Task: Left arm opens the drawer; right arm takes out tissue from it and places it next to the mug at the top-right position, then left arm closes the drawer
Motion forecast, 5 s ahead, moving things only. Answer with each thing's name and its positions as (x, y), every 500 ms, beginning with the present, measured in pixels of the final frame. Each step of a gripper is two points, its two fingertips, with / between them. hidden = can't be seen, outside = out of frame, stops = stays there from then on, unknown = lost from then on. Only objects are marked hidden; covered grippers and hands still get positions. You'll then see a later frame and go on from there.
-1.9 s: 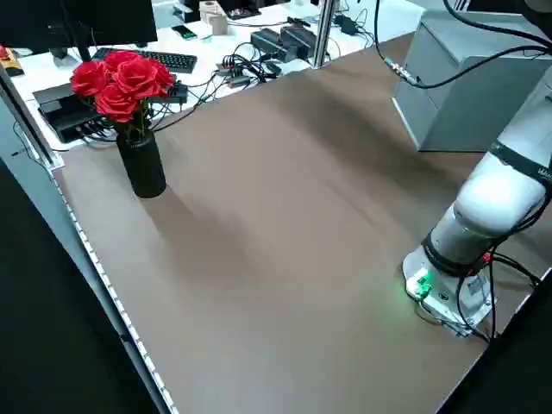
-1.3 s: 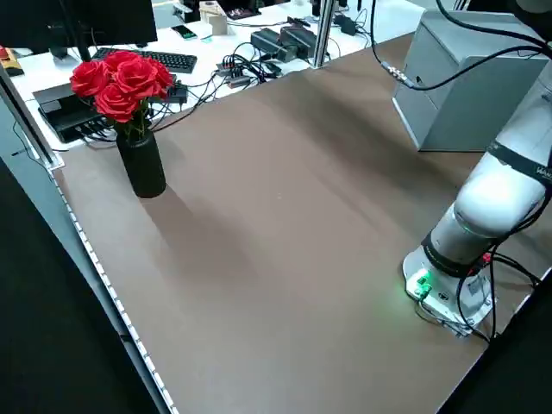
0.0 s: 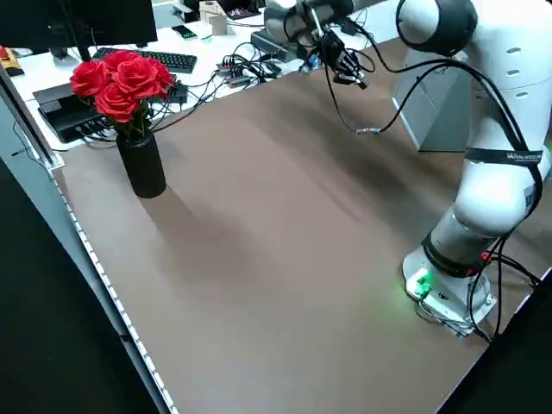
left gripper: (366, 86)/(355, 66) (384, 80)/(373, 61) (397, 80)/(384, 61) (407, 81)/(394, 62) (417, 82)/(403, 63) (419, 82)/(406, 64) (422, 82)/(409, 64) (423, 82)/(411, 65) (424, 82)/(412, 66) stops

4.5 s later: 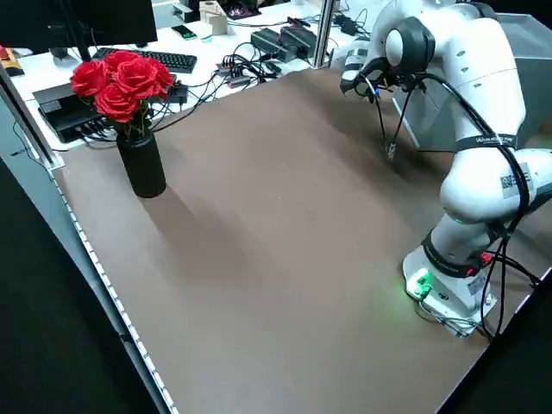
grey drawer with wooden interior: (455, 67) (455, 67) (455, 67) (455, 67) (455, 67) (453, 68) (449, 68) (430, 70) (422, 70) (415, 70) (410, 71)
left gripper: (425, 83)/(414, 66) (425, 84)/(415, 69) (425, 85)/(415, 71) (425, 85)/(416, 74) (424, 85)/(419, 78) (420, 85)/(416, 80) (413, 86)/(409, 81) (390, 88)/(387, 83) (380, 92)/(374, 82) (370, 96)/(362, 80) (357, 92)/(348, 74)

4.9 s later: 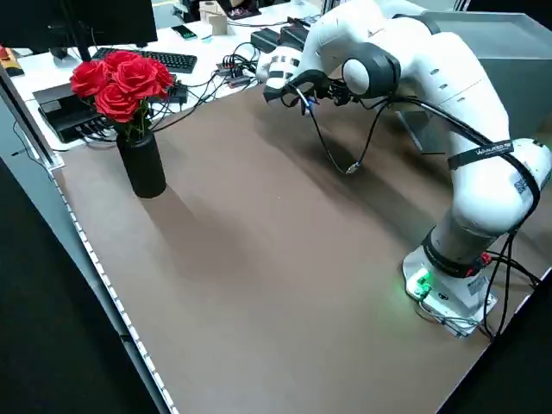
green and white tissue pack: hidden hidden hidden (396, 62) (396, 62) (396, 62) (397, 62) (398, 61) (403, 39) (408, 16) (411, 3)
left gripper: (362, 99)/(353, 79) (343, 74)/(334, 58) (323, 48)/(315, 36) (305, 24)/(298, 16) outside outside outside outside outside outside (339, 46)/(333, 39)
right gripper: outside outside outside (391, 22)/(412, 33) (388, 34)/(409, 43) (386, 46)/(406, 54) (388, 53)/(403, 59) (391, 55)/(401, 60) (396, 34)/(406, 38) (400, 13)/(412, 16) (403, 0)/(415, 3)

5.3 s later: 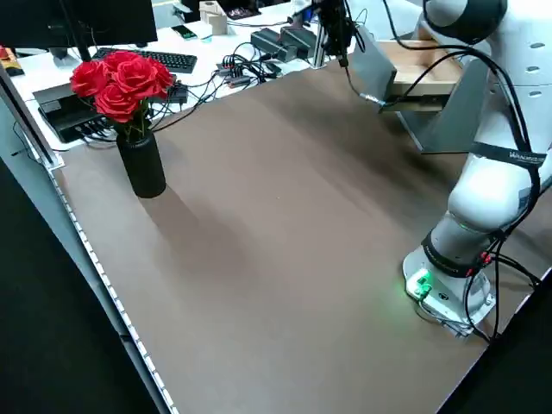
grey drawer with wooden interior: (410, 71) (410, 71) (410, 71) (421, 70) (434, 70) (446, 70) (453, 69) stops
left gripper: (346, 66)/(341, 59) (356, 61)/(351, 54) (366, 55)/(362, 49) (384, 55)/(379, 49) (402, 55)/(398, 50) (419, 55)/(415, 50) (426, 56)/(422, 51) (408, 52)/(404, 46) (374, 45)/(370, 39) (341, 38)/(335, 32) outside

